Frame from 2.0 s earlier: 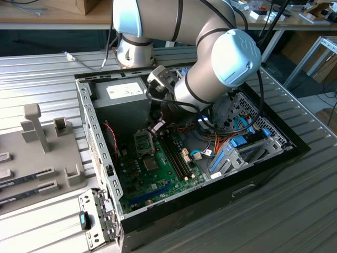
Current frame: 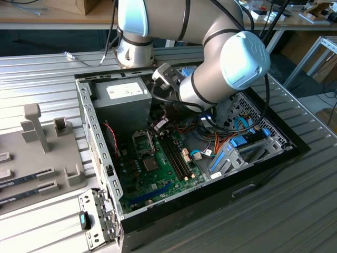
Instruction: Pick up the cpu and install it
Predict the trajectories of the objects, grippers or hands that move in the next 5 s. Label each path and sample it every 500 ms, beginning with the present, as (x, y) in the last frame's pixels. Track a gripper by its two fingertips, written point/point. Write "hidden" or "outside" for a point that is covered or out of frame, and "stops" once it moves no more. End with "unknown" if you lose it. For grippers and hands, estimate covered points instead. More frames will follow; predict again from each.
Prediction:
gripper: (154, 125)/(153, 125) (154, 126)/(153, 126) (153, 128)/(153, 128) (152, 129)/(152, 129) (149, 129)/(149, 130) (148, 130)/(148, 130) (149, 132)/(149, 132) (150, 133)/(150, 133) (150, 132)/(150, 132) stops

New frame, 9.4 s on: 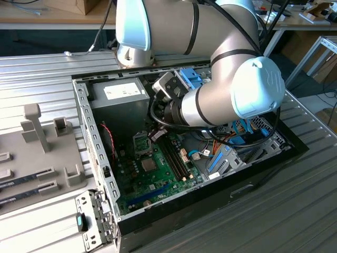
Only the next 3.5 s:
gripper: (151, 130)/(151, 130) (151, 131)/(151, 131) (151, 129)/(151, 129) (152, 129)/(152, 129) (152, 130)/(152, 130) (153, 131)/(153, 131) (154, 133)/(154, 133) (155, 136)/(155, 137)

